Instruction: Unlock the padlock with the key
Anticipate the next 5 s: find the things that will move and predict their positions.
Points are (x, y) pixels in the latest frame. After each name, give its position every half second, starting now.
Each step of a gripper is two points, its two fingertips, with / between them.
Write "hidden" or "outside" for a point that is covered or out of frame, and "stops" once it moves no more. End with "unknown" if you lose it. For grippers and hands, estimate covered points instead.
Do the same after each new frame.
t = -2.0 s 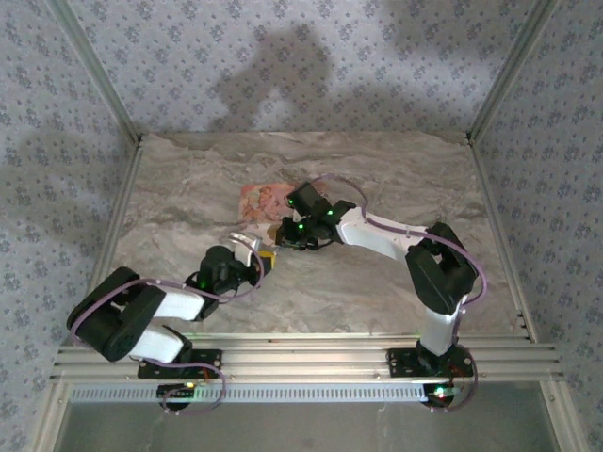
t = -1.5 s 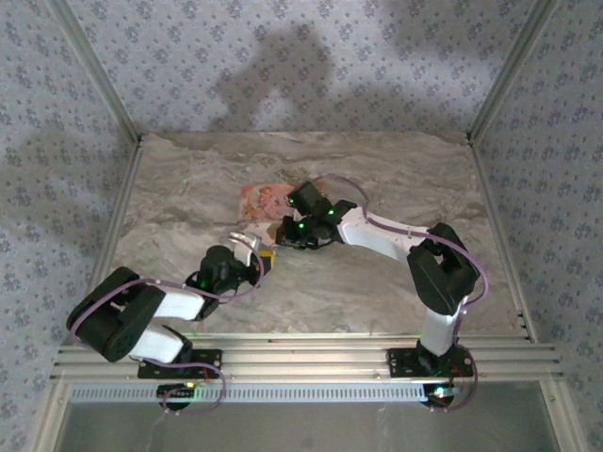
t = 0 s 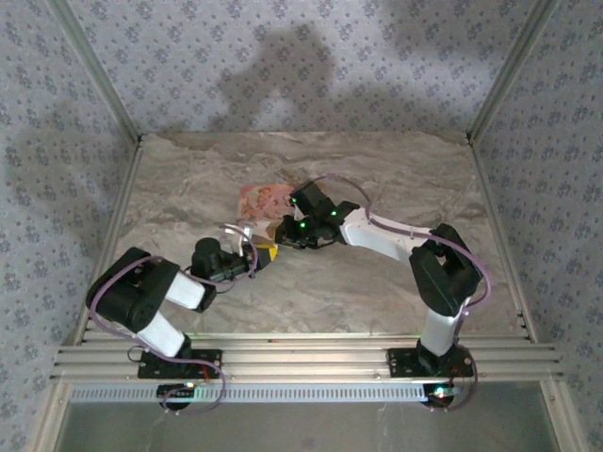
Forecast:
pink storybook-print box: (281, 209) (283, 213) (286, 218) stops
small blue padlock: (275, 245) (281, 250) (287, 259) (287, 261) (286, 262) (287, 263) stops
robot's left gripper: (275, 248)/(275, 248) (279, 252)/(280, 252) (282, 261)/(282, 261) (284, 267)/(284, 267) (284, 266)/(284, 267) (285, 268)/(285, 268) (285, 269)/(285, 269) (274, 265)/(281, 268) (278, 275)/(283, 276) (283, 267)/(286, 268) (285, 268)/(288, 269)
robot's right gripper: (277, 242)/(280, 243) (278, 246)/(290, 250) (290, 253)/(305, 259) (290, 253)/(303, 262) (288, 255)/(299, 263) (288, 255)/(296, 262) (290, 257)/(293, 260) stops

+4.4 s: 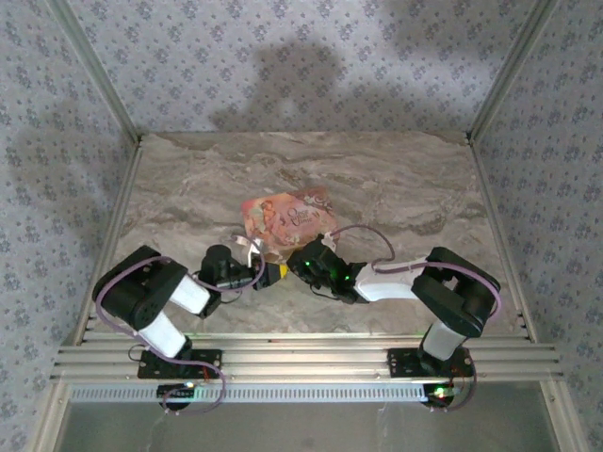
robot's right gripper: (291, 260)/(294, 263) (290, 260)/(293, 263) (291, 260)/(295, 263) (291, 264)/(295, 267) (289, 259)/(303, 269) (285, 255)/(301, 264) (281, 256)/(296, 265) (282, 257)/(297, 267) (294, 267)/(305, 274) (289, 267)/(302, 275) (285, 267)/(294, 273)

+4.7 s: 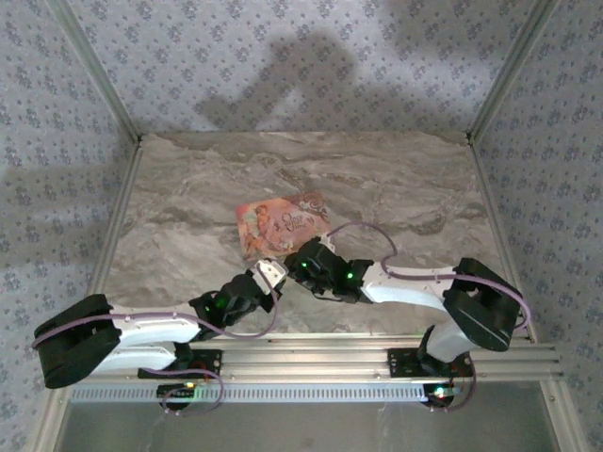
pink storybook-print box: (282, 226) (282, 225) (285, 220) (290, 216) (293, 214) stops
small blue padlock: (288, 270) (290, 273) (298, 266) (307, 260) hidden hidden hidden hidden (386, 236) stops
robot's left gripper: (283, 273)/(284, 273) (284, 275)/(285, 276) (278, 268)/(289, 278) (255, 262)/(268, 269) (253, 266)/(266, 273) (249, 266)/(262, 273) (243, 268)/(258, 276) (236, 259)/(264, 270) (237, 254)/(267, 265) (204, 235)/(236, 235) (183, 224)/(217, 227)
robot's right gripper: (287, 266)/(299, 274) (286, 268)/(290, 271) (294, 261)/(294, 261) (307, 254)/(307, 254) (310, 248)/(310, 248) (311, 239)/(311, 239) (331, 234)/(331, 234) (359, 235)/(359, 235) (381, 237)/(393, 241) (399, 220)/(434, 223) (414, 240)/(448, 245)

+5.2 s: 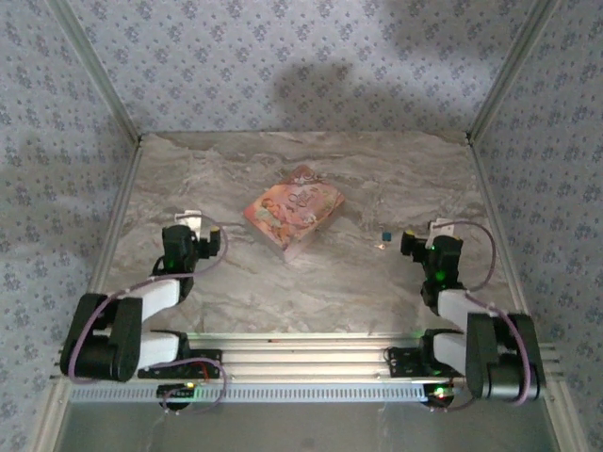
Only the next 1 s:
robot's left gripper: (178, 228)/(211, 229) (170, 217)/(202, 215) (172, 217)/(203, 214)
robot's right gripper: (411, 232)/(445, 237) (405, 214)/(437, 216) (404, 213)/(437, 216)

